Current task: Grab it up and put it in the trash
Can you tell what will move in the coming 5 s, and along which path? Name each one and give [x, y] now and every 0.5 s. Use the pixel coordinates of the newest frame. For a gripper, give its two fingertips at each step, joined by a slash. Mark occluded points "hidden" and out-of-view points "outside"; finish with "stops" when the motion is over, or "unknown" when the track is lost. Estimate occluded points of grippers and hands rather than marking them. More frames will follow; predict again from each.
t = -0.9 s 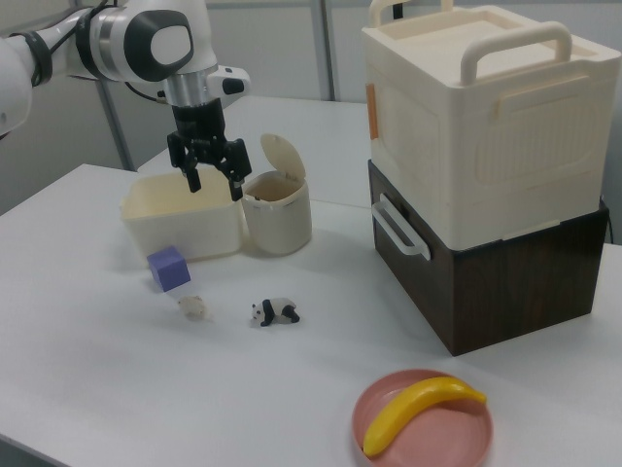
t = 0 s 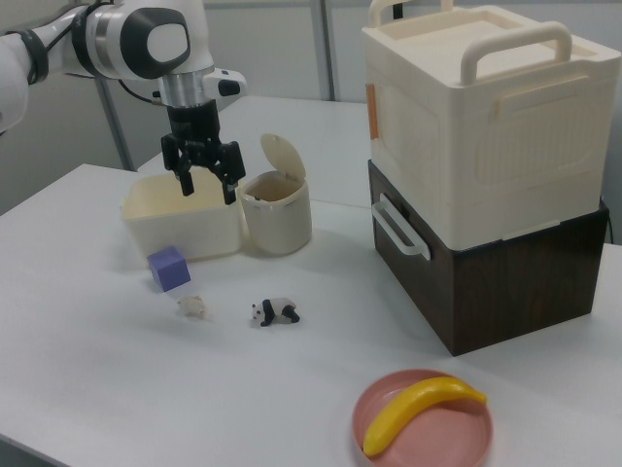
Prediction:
crumpled white paper ball: [192, 307] [192, 307] [192, 306] [192, 300] [192, 294] [202, 267] [240, 188] hidden hidden hidden hidden
gripper: [231, 203]/[192, 195] [230, 204]/[194, 197] [200, 251]/[164, 247] [206, 287]/[172, 284] [200, 307]/[180, 307] [203, 267]/[196, 267] [249, 188]/[243, 188] [273, 181]/[268, 179] [284, 184]/[264, 172] [267, 202]/[239, 191] [244, 203]/[206, 193]

